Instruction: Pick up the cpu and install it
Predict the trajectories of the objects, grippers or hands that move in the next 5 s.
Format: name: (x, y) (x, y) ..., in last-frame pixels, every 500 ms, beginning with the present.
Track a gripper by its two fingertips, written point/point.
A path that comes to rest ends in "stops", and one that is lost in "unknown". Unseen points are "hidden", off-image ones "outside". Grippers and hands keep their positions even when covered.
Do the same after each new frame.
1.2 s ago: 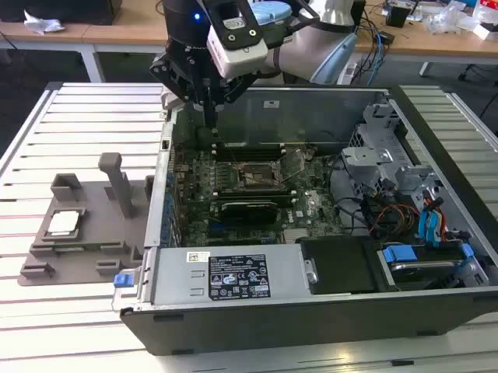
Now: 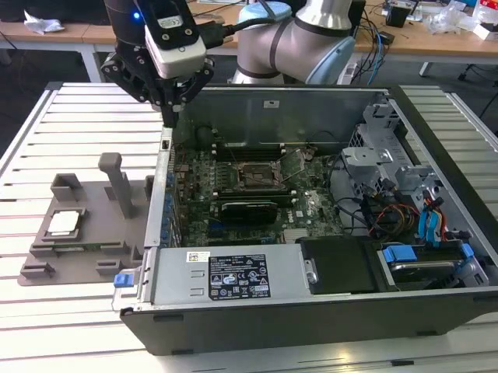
gripper: (172, 126)/(171, 126) (159, 126)/(158, 126) (152, 127)/(151, 127) (146, 127)/(145, 127) (138, 127)/(138, 127) (127, 127)/(127, 127) (108, 127)/(108, 127) (94, 128)/(94, 128) (78, 128)/(77, 128) (59, 129)/(59, 129) (48, 129)/(48, 129)

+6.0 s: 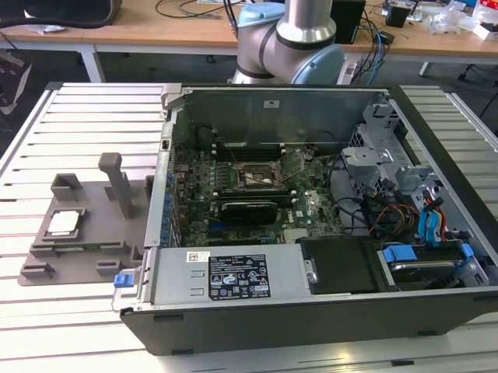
gripper: (20, 130)/(19, 130) (8, 130)/(7, 130) outside outside outside (2, 131)/outside (17, 129)/outside (18, 129)/outside (19, 132)/outside (21, 132)/outside (25, 135)/outside

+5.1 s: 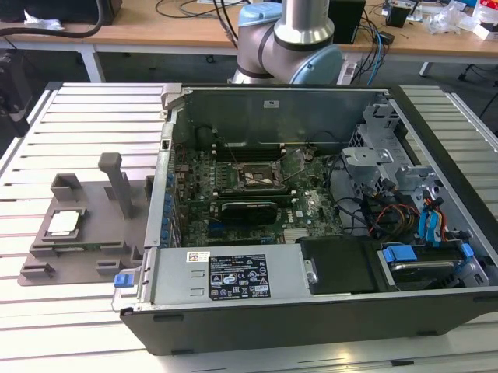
gripper: (26, 137)/outside (27, 140)/outside (29, 142)/outside (31, 145)/outside (32, 147)/outside (34, 150)/outside (36, 152)/outside (38, 155)/outside (39, 158)/outside (42, 160)/(1, 162) (44, 164)/(4, 166)

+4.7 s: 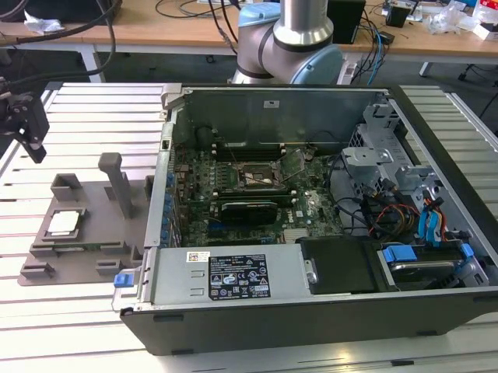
gripper: (43, 162)/(2, 164) (45, 165)/(5, 167) (46, 167)/(7, 168) (48, 169)/(8, 170) (50, 172)/(11, 174) (52, 175)/(14, 177) (55, 177)/(17, 179) (63, 179)/(25, 181) (67, 180)/(30, 182) stops

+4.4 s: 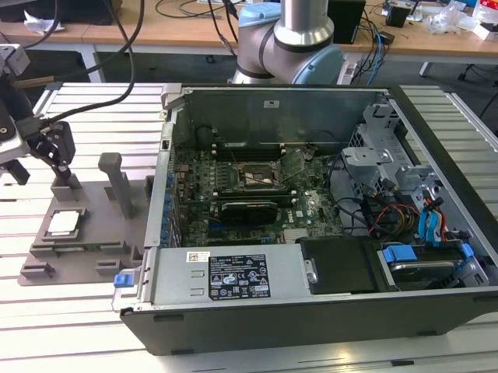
gripper: (68, 181)/(31, 183) (69, 183)/(32, 185) (70, 184)/(33, 186) (71, 186)/(34, 188) (72, 188)/(36, 190) (75, 193)/(39, 194) (77, 197)/(42, 199) (80, 203)/(46, 204) (82, 205)/(48, 207) (84, 208)/(50, 210) (83, 210)/(50, 212)

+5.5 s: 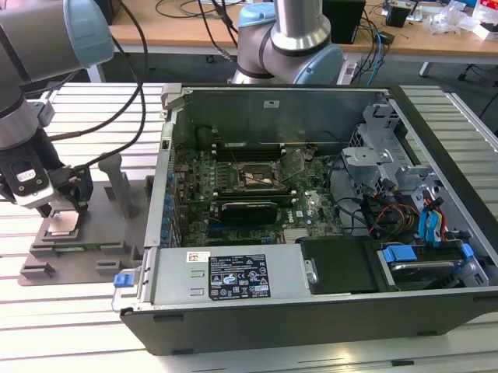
silver square CPU: (63, 222) (63, 222) (63, 222) (63, 222) (63, 222) (62, 221) (61, 219) (58, 216) (56, 212) (53, 209) (49, 203)
gripper: (85, 214)/(52, 216) (84, 219)/(51, 221) (85, 220)/(51, 224) (85, 224)/(51, 228) (82, 225)/(55, 228) (81, 224)/(54, 227) (80, 222)/(53, 225) (78, 219)/(51, 222) (76, 216)/(48, 219) (73, 211)/(45, 214) (70, 206)/(40, 209)

